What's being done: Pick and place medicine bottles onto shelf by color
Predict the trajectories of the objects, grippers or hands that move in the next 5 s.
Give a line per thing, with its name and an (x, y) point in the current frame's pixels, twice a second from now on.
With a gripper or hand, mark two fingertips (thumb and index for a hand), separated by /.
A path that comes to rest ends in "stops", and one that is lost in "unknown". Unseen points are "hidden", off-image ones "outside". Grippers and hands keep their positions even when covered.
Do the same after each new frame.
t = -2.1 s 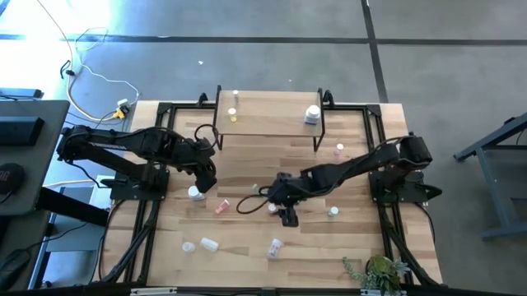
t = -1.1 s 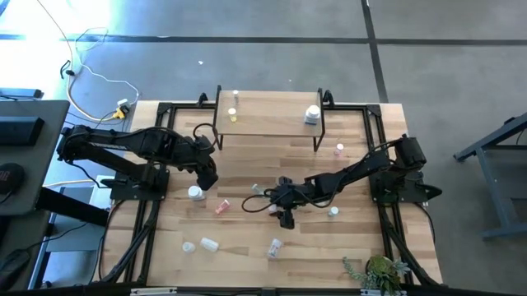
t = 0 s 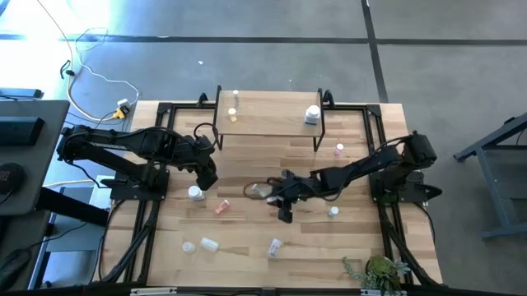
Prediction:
pink bottle with white cap: (272, 202) hidden hidden hidden (299, 99) (301, 100) (301, 101) hidden hidden hidden hidden
robot's right gripper: (267, 202)/(268, 196) (266, 158)/(269, 152) (282, 103)/(285, 98) (295, 94)/(299, 90) (296, 99)/(299, 95) (297, 101)/(300, 96) (298, 102)/(301, 98) (298, 103)/(301, 97) (298, 102)/(303, 95) (299, 101)/(304, 94) (299, 96)/(305, 89)

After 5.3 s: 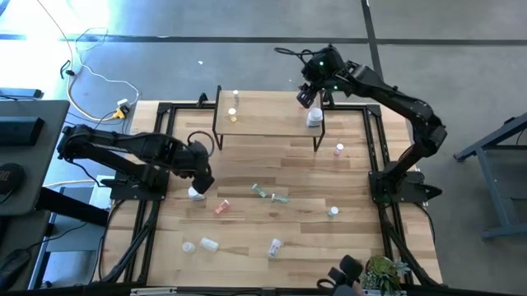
large white bottle: (196, 193) (196, 193) hidden hidden hidden hidden hidden hidden hidden (248, 118) (249, 119)
human hand: outside outside outside outside outside outside (443, 251)/(439, 263) (438, 201)/(439, 211) (429, 112)/(432, 122) (403, 80)/(404, 89) outside
robot's left gripper: (198, 170)/(206, 179) (187, 184)/(197, 192) (188, 188)/(197, 195) (190, 190)/(196, 196) (194, 186)/(200, 191) (195, 150)/(201, 155) (195, 102)/(203, 106) (213, 85)/(221, 89) (231, 98)/(238, 102) (241, 110)/(247, 115) (246, 112)/(252, 117)

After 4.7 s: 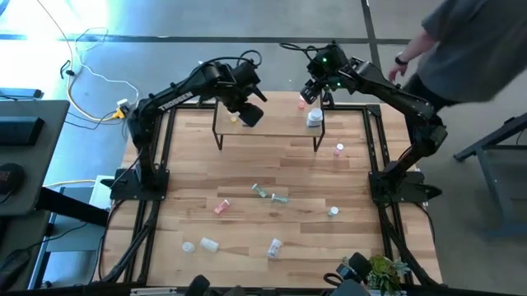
robot's left gripper: (243, 111)/(249, 116) (245, 112)/(252, 117) (244, 111)/(253, 118) (242, 109)/(251, 117) (228, 109)/(236, 120) (215, 143)/(223, 153) (207, 165)/(214, 176) (195, 164)/(202, 174) (185, 164)/(193, 173) stops
robot's right gripper: (306, 85)/(312, 78) (306, 85)/(313, 79) (306, 86)/(313, 79) (308, 91)/(314, 85) (307, 105)/(313, 99) (296, 137)/(301, 129) (286, 174)/(289, 163) (275, 194)/(277, 181) (270, 201)/(272, 189) stops

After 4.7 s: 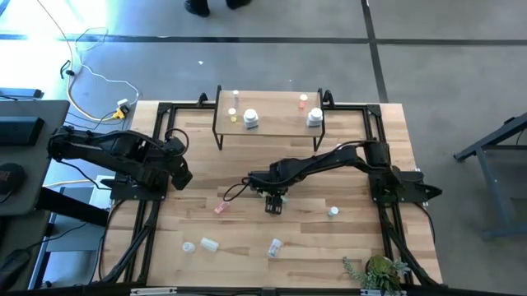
green bottle with white cap: (280, 198) (280, 198) (280, 198) (280, 197) (275, 191) (257, 180) (241, 158) (234, 145) (233, 139) (232, 135) (233, 132)
robot's left gripper: (182, 164)/(190, 173) (182, 164)/(190, 173) (182, 164)/(190, 173) (182, 164)/(189, 174) (182, 166)/(189, 176) (201, 165)/(205, 177) (217, 156)/(220, 168) (232, 143)/(235, 157) (235, 128)/(239, 141) (236, 128)/(240, 138) (237, 129)/(239, 135)
robot's right gripper: (271, 201)/(274, 189) (272, 200)/(274, 191) (275, 201)/(277, 192) (275, 199)/(276, 195) (269, 195)/(270, 190) (250, 182)/(252, 177) (235, 156)/(237, 152) (230, 143)/(230, 139) (229, 139)/(230, 134) (229, 135)/(230, 130) (230, 132)/(230, 127)

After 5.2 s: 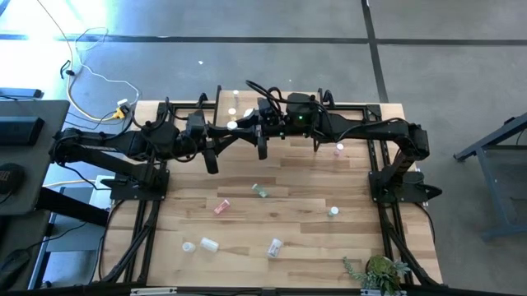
green bottle with white cap: (233, 131) (236, 133) (238, 136) (244, 134) (249, 129) (250, 128) (250, 127) (251, 126) (258, 116) (269, 100) (280, 84)
robot's left gripper: (237, 129)/(239, 135) (235, 129)/(237, 134) (235, 132)/(237, 137) (251, 132)/(254, 137) (256, 126)/(259, 131) (257, 124)/(260, 129) (257, 124)/(260, 129) (256, 122)/(260, 130) (251, 118)/(259, 129) (237, 109)/(246, 119) (229, 102)/(239, 112)
robot's right gripper: (230, 133)/(230, 127) (234, 137)/(235, 127) (250, 122)/(252, 110) (254, 131)/(251, 119) (256, 131)/(253, 119) (255, 129)/(253, 121) (255, 128)/(254, 122) (255, 128)/(254, 122) (259, 112)/(258, 106) (271, 84)/(272, 79) (282, 70)/(284, 66)

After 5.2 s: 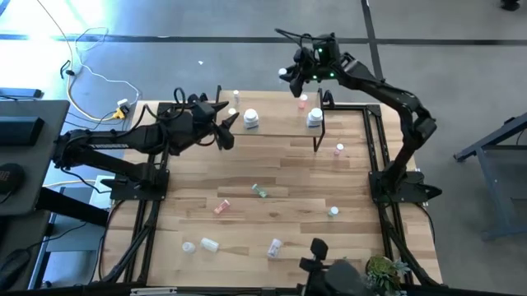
green bottle with white cap: (284, 77) (270, 92) (263, 92) (259, 93) (259, 95) stops
robot's left gripper: (230, 102)/(239, 113) (230, 102)/(239, 112) (230, 103)/(239, 113) (229, 102)/(238, 112) (229, 102)/(238, 112) (229, 102)/(238, 112) (229, 102)/(238, 112) (230, 122)/(238, 132) (218, 167)/(223, 178) (196, 204)/(198, 217) (185, 229)/(185, 243)
robot's right gripper: (280, 77)/(282, 73) (267, 93)/(268, 89) (260, 92)/(263, 88) (255, 92)/(257, 89) (255, 98)/(258, 94) (256, 99)/(258, 95) (256, 101)/(260, 95) (259, 95)/(264, 88) (264, 92)/(269, 85) (265, 97)/(270, 90) (258, 112)/(263, 104)

